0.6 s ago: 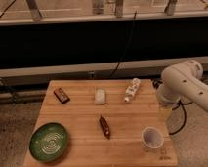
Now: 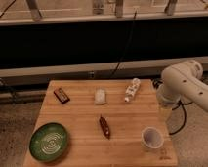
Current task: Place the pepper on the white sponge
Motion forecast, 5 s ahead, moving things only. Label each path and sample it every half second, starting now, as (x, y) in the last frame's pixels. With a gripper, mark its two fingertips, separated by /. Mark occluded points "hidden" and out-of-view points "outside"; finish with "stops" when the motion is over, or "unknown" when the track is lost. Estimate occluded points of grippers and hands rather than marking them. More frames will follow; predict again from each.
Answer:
robot's right gripper: (161, 121)/(155, 97) (161, 121)/(155, 97) (161, 121)/(155, 97) (151, 119)/(143, 96) (146, 119)/(136, 96) (142, 119)/(130, 98) (137, 120)/(123, 100) (133, 121)/(116, 104) (130, 122)/(112, 107) (127, 124)/(107, 111) (124, 126)/(104, 114)

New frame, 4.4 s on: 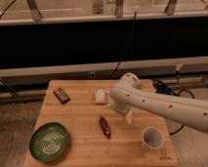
robot's right gripper: (127, 124)/(108, 110) (125, 125)/(105, 113) (122, 127)/(101, 118) (120, 130)/(98, 122) (119, 132)/(97, 125) (118, 134)/(96, 128) (118, 136)/(96, 131) (113, 136)/(101, 133) (108, 133)/(106, 132) (111, 130)/(102, 129) (114, 132)/(93, 130)

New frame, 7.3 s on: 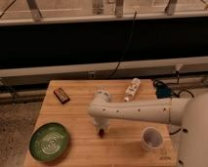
dark red pepper: (101, 127) (102, 125) (102, 123) (101, 120) (102, 117) (102, 114) (102, 115) (103, 115) stops
robot's right gripper: (103, 133)/(101, 133) (103, 133)/(101, 133) (103, 129)/(102, 129) (103, 126)/(101, 126) (103, 121)/(101, 121) (103, 119)/(102, 119) stops

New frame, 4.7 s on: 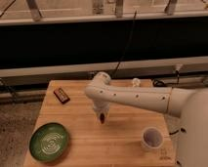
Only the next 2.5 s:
dark red pepper: (102, 113) (102, 112) (100, 108) (99, 103) (99, 97) (100, 94)
robot's right gripper: (103, 119)/(102, 119) (104, 117)/(102, 118) (101, 113)/(100, 113) (100, 107)/(99, 107) (100, 102)/(99, 102) (101, 99)/(100, 99)

